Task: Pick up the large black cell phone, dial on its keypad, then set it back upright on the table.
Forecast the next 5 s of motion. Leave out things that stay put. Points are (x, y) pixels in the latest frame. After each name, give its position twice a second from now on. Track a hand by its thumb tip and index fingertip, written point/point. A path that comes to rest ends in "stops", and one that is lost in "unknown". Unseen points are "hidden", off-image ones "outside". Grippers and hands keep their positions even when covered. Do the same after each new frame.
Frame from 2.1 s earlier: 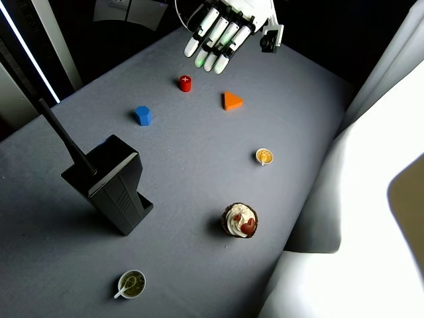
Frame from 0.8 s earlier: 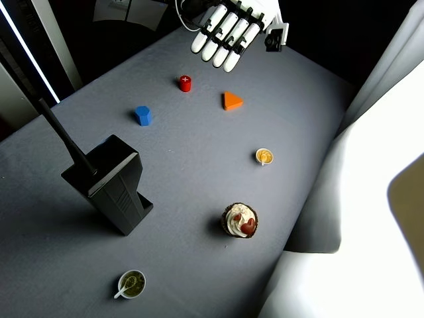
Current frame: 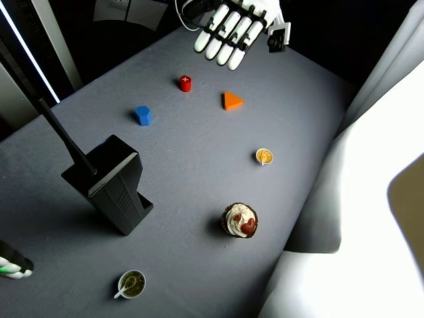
left robot hand: (0, 159)/(9, 262) (0, 149)/(33, 272) (11, 141)/(64, 249) (23, 151)/(78, 248) (40, 159)/(94, 247) (52, 161)/(107, 248) (62, 158)/(118, 243) (70, 153)/(131, 234) (77, 146)/(139, 226) (80, 145)/(142, 210) (81, 147)/(140, 182)

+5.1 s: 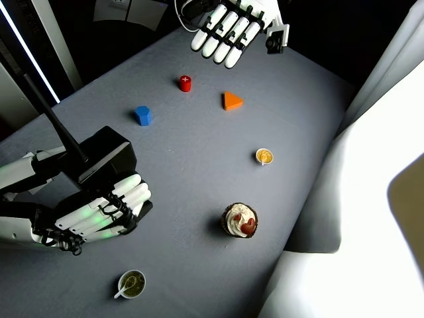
large black cell phone: (105, 176) (100, 171) (104, 172) (111, 165) (112, 150) (120, 140) (129, 133) (132, 130) (135, 128) stops
left robot hand: (81, 147)/(140, 177) (78, 143)/(125, 159) (81, 143)/(132, 159) (86, 131)/(143, 149) (85, 109)/(150, 124) (95, 97)/(163, 112) (106, 90)/(175, 104) (110, 87)/(178, 102) (115, 85)/(181, 100) (115, 84)/(182, 99) (114, 83)/(183, 97)
right robot hand: (213, 23)/(194, 50) (214, 23)/(196, 50) (214, 22)/(196, 48) (212, 30)/(190, 57) (215, 45)/(185, 76) (211, 61)/(177, 95) (207, 75)/(171, 114) (209, 85)/(176, 133) (211, 95)/(182, 152) (203, 100)/(168, 150) (194, 98)/(156, 142)

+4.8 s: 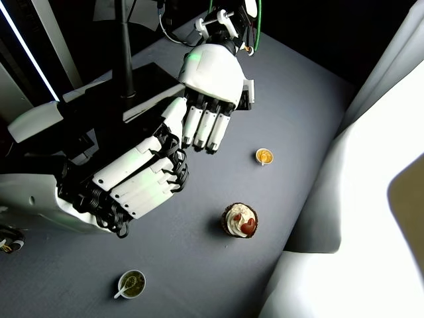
large black cell phone: (136, 127) (136, 125) (137, 124) (137, 125) (136, 128) (129, 147) (124, 160) (123, 167) (125, 188) (122, 196) (125, 200)
left robot hand: (115, 84)/(183, 99) (114, 82)/(182, 95) (114, 81)/(184, 94) (115, 82)/(184, 96) (113, 86)/(181, 98) (103, 112)/(169, 122) (103, 129)/(159, 143) (106, 138)/(157, 153) (117, 155)/(156, 182) (117, 165)/(153, 193) (120, 170)/(156, 199)
right robot hand: (197, 103)/(160, 149) (195, 91)/(156, 133) (207, 85)/(170, 129) (191, 93)/(149, 134) (193, 80)/(150, 117) (202, 49)/(151, 74) (171, 13)/(162, 64) (208, 20)/(229, 105) (236, 42)/(262, 122) (229, 47)/(253, 126) (230, 52)/(251, 128)

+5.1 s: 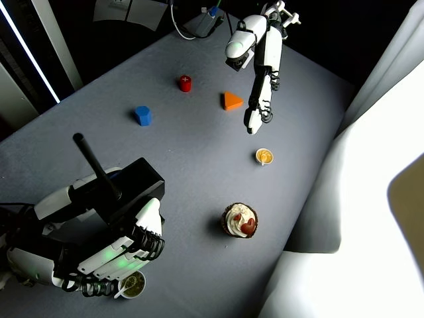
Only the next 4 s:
large black cell phone: (125, 201) (127, 198) (129, 196) stops
left robot hand: (121, 170)/(156, 199) (124, 168)/(158, 195) (125, 165)/(160, 191) (124, 162)/(160, 185) (125, 159)/(166, 184) (123, 158)/(189, 213) (54, 149)/(170, 254) (0, 156)/(143, 242) outside

